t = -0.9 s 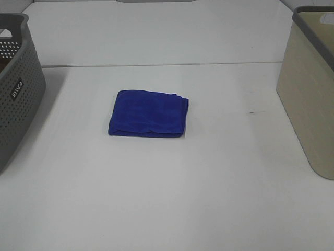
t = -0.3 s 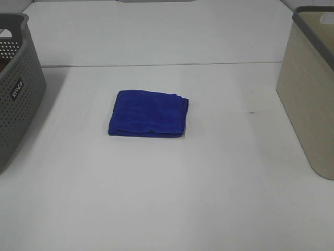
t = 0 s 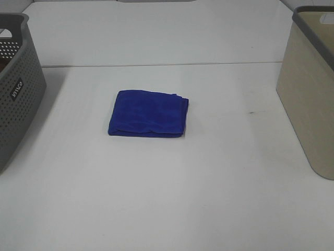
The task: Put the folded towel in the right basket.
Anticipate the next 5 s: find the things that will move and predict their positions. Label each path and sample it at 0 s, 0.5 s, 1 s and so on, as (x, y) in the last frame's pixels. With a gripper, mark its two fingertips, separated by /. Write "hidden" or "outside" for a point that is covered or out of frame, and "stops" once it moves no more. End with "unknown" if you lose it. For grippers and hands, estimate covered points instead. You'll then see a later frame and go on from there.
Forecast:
black robot gripper: outside outside outside outside outside outside outside outside (213, 48)/(257, 66) (191, 68)/(229, 86) (169, 89)/(202, 107)

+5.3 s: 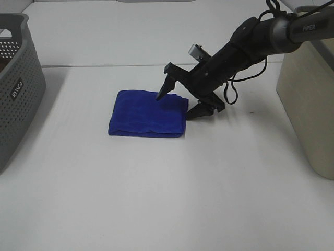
folded blue towel: (149, 113) (131, 115) (170, 63) hidden hidden (331, 49) stops
black robot gripper: (157, 99)/(187, 118) (138, 112)/(154, 119) (177, 56)/(181, 58) outside outside outside outside outside outside outside outside

